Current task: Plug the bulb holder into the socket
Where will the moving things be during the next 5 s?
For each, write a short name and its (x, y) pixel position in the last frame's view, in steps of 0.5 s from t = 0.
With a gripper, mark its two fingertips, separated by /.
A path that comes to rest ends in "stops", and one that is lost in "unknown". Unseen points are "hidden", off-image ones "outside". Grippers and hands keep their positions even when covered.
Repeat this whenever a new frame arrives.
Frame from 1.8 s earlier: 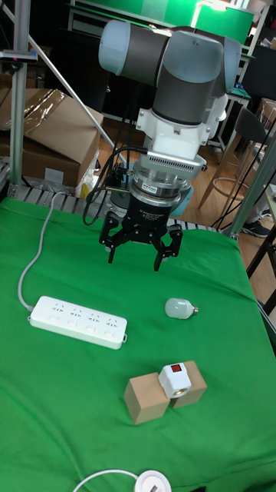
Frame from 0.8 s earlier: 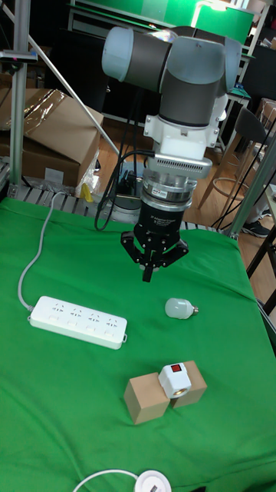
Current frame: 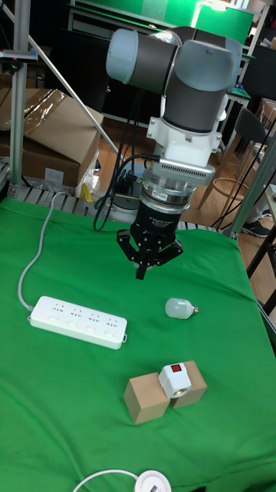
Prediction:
black two-finger gripper: (138, 278)/(141, 279) (142, 281)/(146, 282) (148, 288)/(151, 289) (159, 309)/(162, 310) (163, 327)/(172, 327) (163, 341)/(181, 342) (163, 352)/(187, 352) (165, 362)/(194, 361) (167, 373)/(201, 370) (165, 377)/(198, 373) (163, 380)/(194, 376)

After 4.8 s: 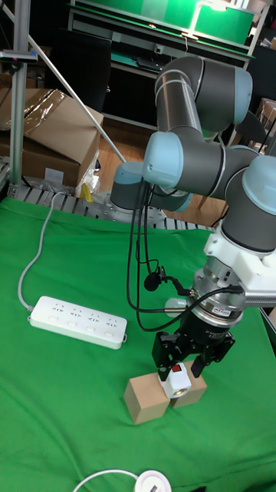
black two-finger gripper: (163, 380)/(195, 376) (162, 380)/(193, 377) (161, 380)/(191, 377) (160, 381)/(189, 378) (160, 382)/(188, 378) (160, 382)/(188, 378) (160, 383)/(187, 379) stops

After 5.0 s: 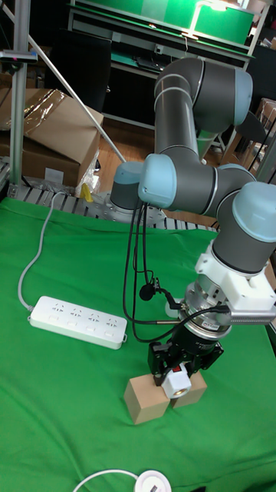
white bulb holder with red switch: (175, 381) (175, 381) (176, 381) (176, 381) (176, 382) (178, 381) (182, 380) (184, 377) (183, 371) (174, 359) (163, 347)
black two-finger gripper: (159, 385)/(186, 380) (159, 384)/(186, 379) (160, 383)/(187, 379) (160, 383)/(187, 378) (160, 384)/(187, 379) (162, 383)/(189, 378) (166, 382)/(193, 377) (167, 380)/(195, 375) (167, 375)/(194, 369) (158, 362)/(186, 357) (147, 350)/(175, 346)

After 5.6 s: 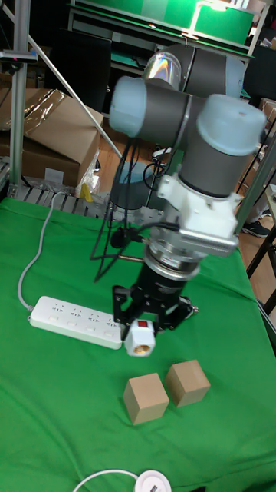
white bulb holder with red switch: (140, 338) (120, 330) (106, 322) (113, 318) (121, 311) (127, 306) (124, 307) (121, 307) (118, 308) (116, 310) (116, 310)
black two-finger gripper: (123, 339)/(152, 339) (104, 331)/(133, 333) (90, 324)/(119, 327) (98, 318)/(125, 323) (107, 312)/(132, 318) (114, 306)/(138, 313) (111, 307)/(135, 314) (108, 308)/(132, 315) (106, 308)/(129, 315) (104, 310)/(127, 317) (104, 310)/(126, 318)

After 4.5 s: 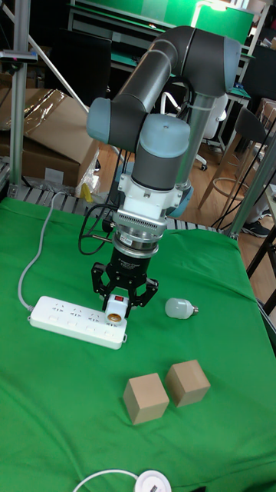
white bulb holder with red switch: (116, 310) (116, 310) (115, 311) (115, 310) (115, 309) (115, 309) (116, 310) (116, 311) (116, 312) (115, 313) (114, 316)
black two-finger gripper: (104, 310)/(127, 317) (104, 310)/(126, 318) (103, 311)/(126, 318) (103, 310)/(125, 318) (103, 309)/(125, 317) (103, 309)/(126, 317) (104, 310)/(126, 318) (104, 311)/(126, 318) (103, 312)/(126, 319) (103, 313)/(125, 321) (102, 316)/(125, 323)

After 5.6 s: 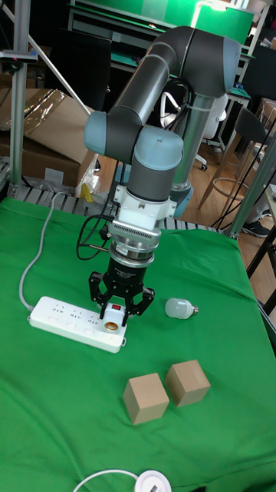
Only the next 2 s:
black two-finger gripper: (101, 318)/(124, 326) (99, 314)/(126, 321) (96, 310)/(129, 317) (98, 304)/(130, 309) (122, 289)/(125, 290)

